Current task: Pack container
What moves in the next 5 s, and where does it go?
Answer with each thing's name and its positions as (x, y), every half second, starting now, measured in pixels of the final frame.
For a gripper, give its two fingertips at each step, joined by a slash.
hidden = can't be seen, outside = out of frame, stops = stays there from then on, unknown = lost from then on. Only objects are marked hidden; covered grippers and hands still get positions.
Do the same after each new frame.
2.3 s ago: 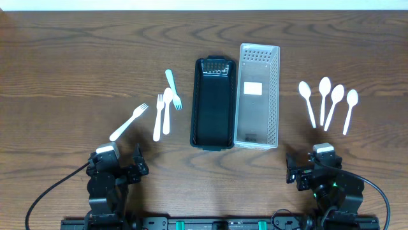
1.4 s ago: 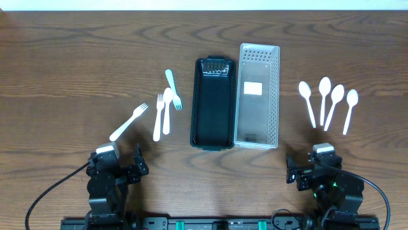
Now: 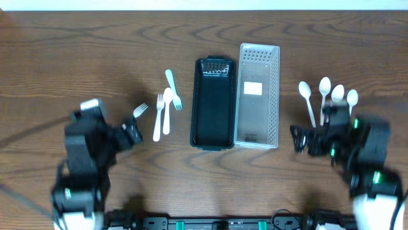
white plastic spoon: (307, 103) (307, 103) (307, 103) (309, 104) (308, 90) (293, 73) (262, 89) (244, 98) stops
robot's left gripper: (104, 121)/(137, 113) (109, 100)/(142, 94) (112, 104)/(144, 98) stops
robot's right gripper: (292, 128)/(323, 126) (300, 82)/(325, 85) (303, 101)/(320, 103) (305, 107)/(315, 108) (312, 109)/(312, 109) (282, 66)/(282, 66) (242, 88)/(254, 89) (329, 67)/(344, 73) (323, 96)/(336, 102) (321, 99)/(332, 104) (322, 102)/(327, 104)

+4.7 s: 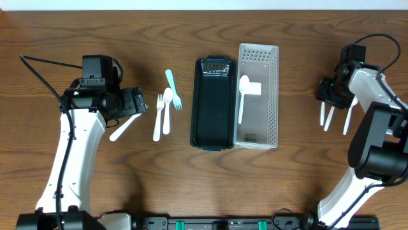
white plastic spoon: (324, 100) (322, 103) (293, 59) (254, 107) stops
white plastic spoon: (334, 107) (336, 108) (336, 108) (336, 108) (336, 108) (336, 108) (336, 108) (306, 88) (276, 68) (262, 91) (263, 95)
robot's right gripper: (321, 99)/(332, 103) (322, 105)/(322, 105) (292, 62)/(292, 62) (245, 87)/(257, 89) (333, 69)/(347, 76) (331, 102)/(342, 108) (331, 107)/(338, 111) (325, 99)/(325, 99) (273, 72)/(273, 72) (261, 72)/(276, 74) (352, 92)/(366, 101)

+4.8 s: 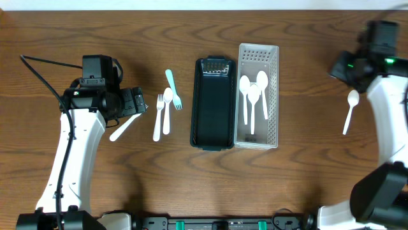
white plastic spoon: (351, 111) (351, 111) (351, 111) (348, 110) (330, 91) (291, 74) (249, 98) stops
robot's left gripper: (112, 104)/(144, 98) (112, 104)/(144, 98) (112, 104)/(144, 98) (112, 104)/(144, 98) (112, 104)/(144, 98) (112, 104)/(144, 98) (114, 107)/(146, 102) (112, 95)/(143, 102) (125, 108)/(141, 118) (123, 115)/(135, 124) (126, 119)/(136, 125)
robot's right gripper: (336, 69)/(352, 77) (351, 103)/(365, 112) (349, 110)/(358, 116) (351, 110)/(356, 113) (339, 91)/(339, 91) (271, 75)/(271, 75) (251, 80)/(263, 82) (335, 72)/(356, 85) (340, 81)/(358, 93) stops

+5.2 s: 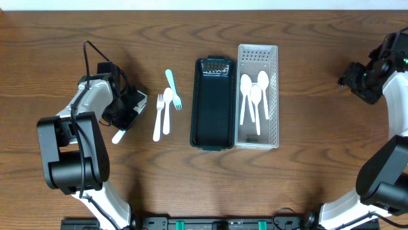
white plastic fork: (129, 123) (162, 116) (201, 107) (212, 107) (205, 112) stops
white plastic fork: (158, 118) (158, 118) (158, 118) (158, 118) (158, 118) (154, 118) (151, 118) (149, 124) (148, 128) stops
robot's left gripper: (129, 120)/(133, 123) (135, 101)/(137, 103) (214, 92)/(217, 93) (213, 98)/(234, 104) (140, 96)/(169, 97) (139, 112)/(164, 113) (147, 113)/(161, 114) (151, 118)/(154, 118) (185, 85)/(187, 86) (141, 101)/(157, 102) (145, 115)/(160, 117)

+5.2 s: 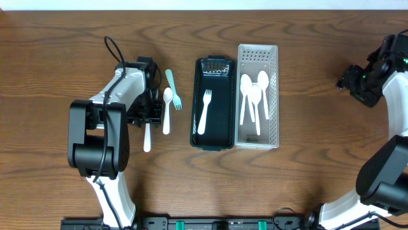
white plastic fork: (148, 128) (147, 130) (184, 109) (215, 95) (209, 109) (205, 118) stops
white plastic spoon: (167, 111) (167, 111) (167, 111) (167, 111) (167, 111) (167, 111) (167, 111) (167, 111) (175, 103) (193, 86) (209, 77)
robot's left gripper: (145, 122)/(160, 124) (152, 122)/(154, 122) (179, 84)/(181, 84) (227, 96)/(234, 98) (198, 83)/(209, 86) (160, 94)/(175, 95) (163, 101)/(177, 101) (166, 103)/(177, 103) (166, 108)/(176, 108) (168, 112)/(170, 112) (226, 70)/(229, 71)

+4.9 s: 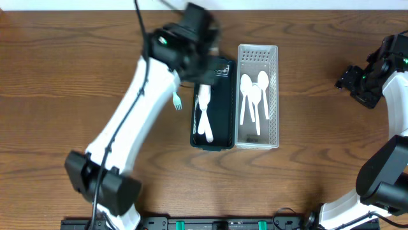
white plastic spoon: (208, 72) (214, 99) (215, 106) stops
mint green plastic fork: (173, 89) hidden (173, 89) (173, 89) (173, 90) (170, 95) (191, 83) (215, 95) (223, 114) (223, 118) (222, 118)
robot's left gripper: (210, 70)/(213, 71) (215, 92)/(235, 94) (174, 62)/(194, 60) (167, 85)/(184, 82) (170, 88)/(180, 86) (173, 92)/(175, 92) (192, 65)/(193, 65) (212, 99)/(222, 102) (190, 77)/(210, 80) (127, 82)/(152, 81) (76, 74)/(111, 75)
robot's right gripper: (337, 85)/(356, 98) (337, 85)/(356, 98) (337, 85)/(356, 99) (336, 86)/(356, 100) (336, 87)/(356, 100) (336, 88)/(355, 101) (336, 88)/(355, 101) (336, 88)/(355, 101) (319, 81)/(324, 84) (273, 88)/(275, 88) (306, 68)/(308, 69)

